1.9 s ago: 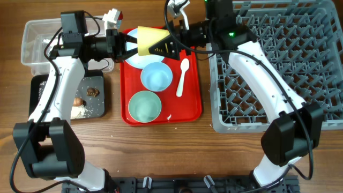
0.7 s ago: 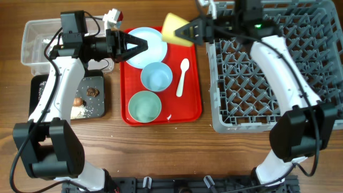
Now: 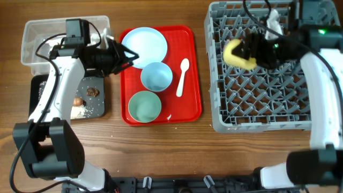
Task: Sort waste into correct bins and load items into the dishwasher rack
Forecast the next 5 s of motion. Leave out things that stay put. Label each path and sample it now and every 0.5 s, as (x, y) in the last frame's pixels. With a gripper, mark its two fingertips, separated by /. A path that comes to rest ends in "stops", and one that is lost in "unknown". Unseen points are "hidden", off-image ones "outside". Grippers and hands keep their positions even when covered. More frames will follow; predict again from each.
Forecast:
yellow cup: (239, 55) (251, 79) (242, 95) (234, 112) (233, 112) (233, 113) (233, 113) (233, 113) hidden (233, 113) (233, 113)
light blue bowl: (156, 77) (156, 77) (156, 77) (156, 77) (156, 77) (156, 77) (156, 77) (157, 76) (160, 72) (195, 37) hidden
robot's left gripper: (133, 62)/(138, 57) (124, 68)/(130, 63) (123, 68)/(129, 63) (123, 68)/(129, 63) (123, 68)/(129, 63) (123, 68)/(129, 63) (97, 56)/(113, 50) (83, 58)/(109, 48) stops
robot's right gripper: (234, 54)/(249, 60) (242, 76)/(261, 83) (232, 98)/(251, 104) (228, 102)/(250, 108) (228, 80)/(248, 86) (197, 38)/(216, 41) (163, 67)/(178, 68) (168, 76)/(175, 77) (173, 76)/(173, 76) (210, 36)/(210, 36) outside

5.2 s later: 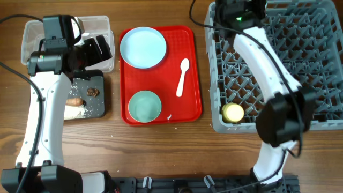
light blue bowl: hidden hidden hidden (241, 16) (235, 23) (227, 31) (224, 32) stops
green bowl: (145, 106) (145, 106) (145, 106) (145, 106) (145, 106) (145, 106) (145, 106) (145, 106) (142, 107) (144, 104) (162, 87)
robot's right gripper: (263, 1)/(263, 1) (256, 5)/(257, 5) outside (248, 8)/(248, 7) (226, 21)/(240, 3) (215, 19)/(231, 1) (174, 55)/(196, 40) (156, 95)/(171, 93) (157, 104)/(159, 104) (159, 106)/(161, 106) (174, 97)/(174, 97)

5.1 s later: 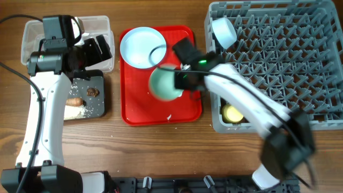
green bowl: (166, 83) (201, 69) (237, 56) (248, 53) (237, 66) (231, 72) hidden hidden hidden (227, 76) (227, 76)
robot's right gripper: (184, 83)/(184, 83) (272, 36)/(272, 36) (258, 40)/(259, 39) (252, 47)/(252, 47) (233, 62)/(241, 51) (222, 65)/(234, 48) (181, 59)/(202, 40) (143, 60)/(165, 50) (147, 45)/(172, 42) (150, 56)/(172, 58) (154, 56)/(169, 60)

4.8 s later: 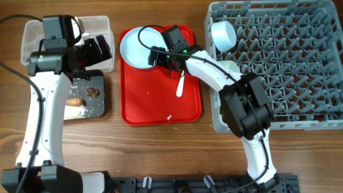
light blue plate: (143, 48) (143, 48) (143, 53) (177, 42) (211, 30) (241, 23) (251, 32) (258, 38) (258, 36) stops
robot's right gripper: (150, 58)/(169, 63) (156, 56)/(168, 59) (163, 60)/(165, 61) (173, 62)/(173, 62) (210, 20)/(211, 20) (289, 9)/(290, 9) (289, 16)/(289, 16) (278, 22)/(279, 20) (251, 36)/(279, 23) (205, 22)/(227, 15) (177, 56)/(191, 58)

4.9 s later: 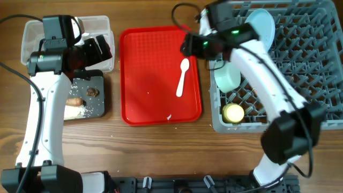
robot's right gripper: (181, 50)/(195, 53) (178, 73)/(190, 76) (178, 71)/(188, 74) (179, 71)/(187, 74) (179, 72)/(186, 74) (181, 72)/(188, 74) (179, 73)/(186, 75) (180, 73)/(185, 75) (181, 72)/(181, 72) (179, 72)/(180, 72) (177, 72)/(177, 72)

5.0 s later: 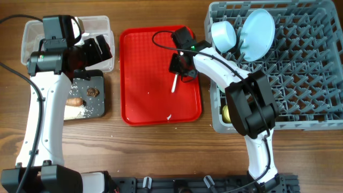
white plastic spoon: (177, 73) (181, 71) (247, 56) (259, 79) (255, 91) stops
robot's right gripper: (177, 72)/(177, 72) (181, 64)/(181, 64) (276, 53)/(276, 53) (268, 77)/(268, 77) (264, 72)/(271, 85) (271, 65)/(291, 80) (267, 94)/(300, 103) (270, 77)/(301, 85) (247, 97)/(273, 100) stops

